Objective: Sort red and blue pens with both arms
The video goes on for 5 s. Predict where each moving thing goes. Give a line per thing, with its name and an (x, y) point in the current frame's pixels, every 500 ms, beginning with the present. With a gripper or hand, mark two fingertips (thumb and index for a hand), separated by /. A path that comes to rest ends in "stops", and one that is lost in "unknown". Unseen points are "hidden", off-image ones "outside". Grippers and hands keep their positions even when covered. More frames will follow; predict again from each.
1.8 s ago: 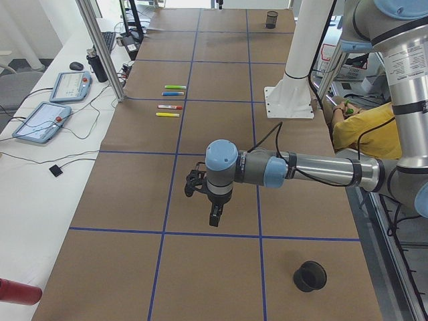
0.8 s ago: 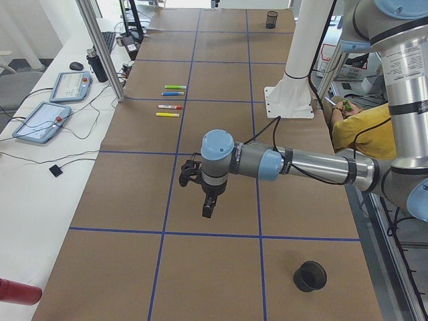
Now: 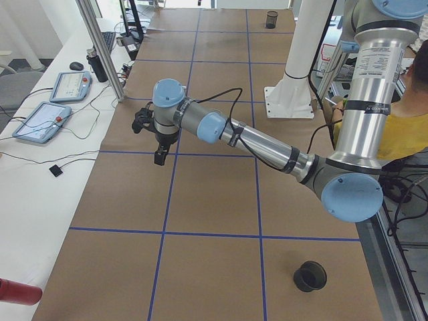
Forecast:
red and white marker: hidden hidden (170, 107) (170, 107) (170, 107) (170, 107) (170, 107) (170, 106) (170, 104) (171, 97) (173, 86)
hand on the right: outside outside (350, 106)/(346, 111) (350, 105)/(346, 110) (349, 103)/(345, 108) (349, 101)/(345, 106) (349, 99)/(342, 104) (350, 97)/(340, 101) (352, 99)/(344, 100) stops
robot's left gripper: (162, 164)/(171, 145) (169, 125)/(179, 110) (172, 111)/(179, 97) (168, 107)/(173, 95) (174, 110)/(178, 100) (178, 112)/(181, 104) (179, 109)/(180, 105) (179, 109)/(180, 106) (179, 109)/(180, 107) (180, 101)/(181, 99) (184, 89)/(184, 87)
robot's right gripper: (199, 10)/(196, 4) (196, 21)/(192, 16) (195, 25)/(191, 20) stops

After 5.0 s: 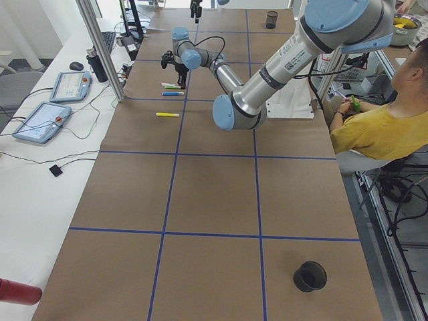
red and white marker: (173, 86) (174, 93) (174, 101) (192, 132) (227, 185) (261, 239) (287, 267) (302, 265) (318, 263) (322, 268) (318, 273)
robot's left gripper: (184, 90)/(184, 87) (192, 86)/(193, 84) (188, 100)/(190, 98) (184, 137)/(187, 135) (211, 199)/(213, 194) (278, 253)/(276, 247) (319, 256)/(316, 251) (330, 245)/(326, 241) (332, 238)/(328, 237) (330, 243)/(326, 242) (329, 249)/(325, 249)

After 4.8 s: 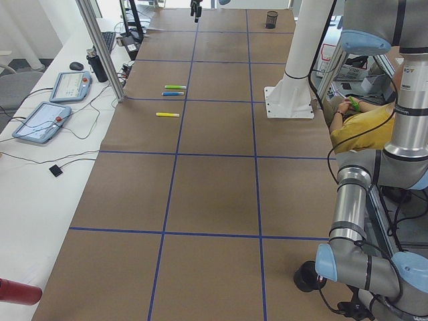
red and white marker: (320, 274) (312, 272) (307, 270) hidden hidden hidden hidden (312, 274) stops
robot's left gripper: (329, 247)/(325, 247) (329, 251)/(324, 251) (338, 257)/(317, 256) (337, 277)/(313, 270) (330, 295)/(305, 277) (290, 285)/(269, 257) (238, 267)/(230, 237) (210, 247)/(213, 220) (205, 239)/(210, 214) (214, 243)/(217, 217) (216, 244)/(219, 218)
robot's right gripper: (196, 26)/(192, 20) (195, 26)/(191, 20) (195, 26)/(191, 20) (195, 26)/(191, 20) (195, 26)/(191, 20) (195, 26)/(191, 21) (195, 28)/(192, 22) (194, 36)/(192, 31) (192, 56)/(191, 51) (183, 77)/(183, 70) (178, 90)/(179, 81)

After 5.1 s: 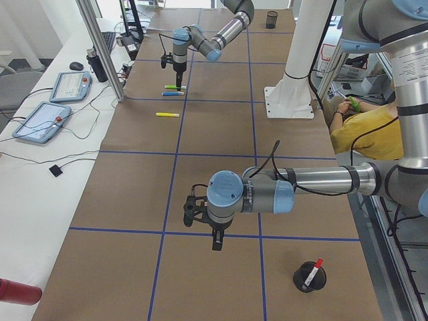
blue marker: (173, 94) (173, 94) (173, 94) (173, 94) (172, 94) (172, 95) (170, 91) (167, 82) (169, 64) (177, 42) (190, 19)
robot's right gripper: (178, 91)/(179, 83) (179, 95)/(180, 87) (178, 96)/(179, 91) (178, 98)/(179, 93) (179, 98)/(179, 95) (179, 97)/(179, 95) (178, 96)/(178, 95) (175, 86)/(175, 84) (176, 67)/(176, 66) (184, 42)/(184, 41) (193, 20)/(193, 19)

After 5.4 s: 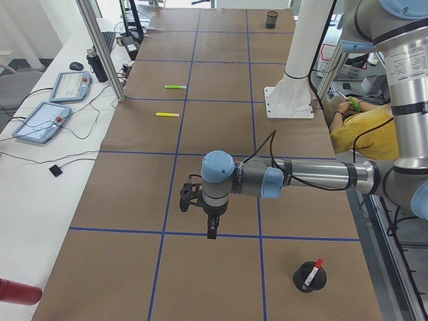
blue marker: (200, 1) hidden hidden hidden hidden (270, 2) (271, 4) (273, 6) (275, 8) (275, 10) (274, 12)
hand on the left: (349, 103)/(345, 100) (349, 103)/(345, 100) (349, 103)/(345, 100) (349, 103)/(345, 100) (349, 103)/(345, 100) (349, 103)/(345, 100) (349, 103)/(345, 100) (350, 103)/(345, 100) (350, 103)/(346, 100) (355, 102)/(352, 97) (361, 100)/(358, 95)
robot's left gripper: (212, 236)/(215, 212) (211, 235)/(215, 211) (210, 232)/(214, 209) (209, 228)/(213, 206) (207, 224)/(212, 201) (205, 219)/(211, 197) (204, 217)/(210, 195) (204, 215)/(210, 193) stops
robot's right gripper: (208, 6)/(207, 5) outside outside outside outside (270, 3)/(272, 5) (270, 10)/(272, 11) (271, 12)/(272, 14) (274, 11)/(276, 13) (280, 12)/(282, 13) (280, 13)/(282, 13)

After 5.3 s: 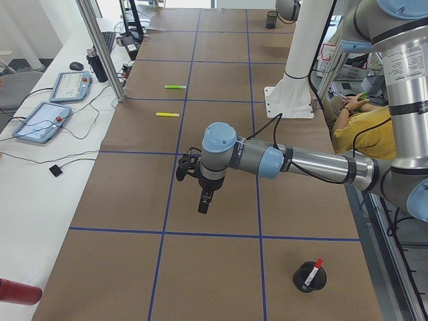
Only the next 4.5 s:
hand on the left: (364, 100)/(361, 94) (366, 97)/(362, 90) (352, 97)/(348, 92) (346, 97)/(341, 94) (350, 97)/(345, 94) (364, 93)/(357, 90) (359, 96)/(352, 92) (353, 98)/(347, 95) (343, 99)/(337, 95) (336, 100)/(330, 96)
hand on the right: (349, 97)/(343, 101) (347, 94)/(341, 97) (344, 91)/(338, 95) (343, 91)/(336, 95) (343, 93)/(336, 97) (338, 90)/(332, 94) (334, 93)/(328, 97) (330, 95)/(324, 100) stops
robot's left gripper: (203, 212)/(210, 190) (203, 211)/(210, 190) (203, 211)/(210, 190) (203, 211)/(210, 190) (203, 211)/(210, 190) (204, 212)/(211, 191) (206, 213)/(212, 192) (207, 214)/(213, 193) (207, 216)/(213, 194) (210, 219)/(215, 198)
robot's right gripper: (279, 12)/(281, 13) (279, 12)/(281, 14) (279, 14)/(281, 15) (279, 15)/(281, 16) (277, 12)/(283, 16) (276, 10)/(285, 15) (274, 7)/(283, 11) (267, 2)/(275, 4) outside/(264, 0) outside

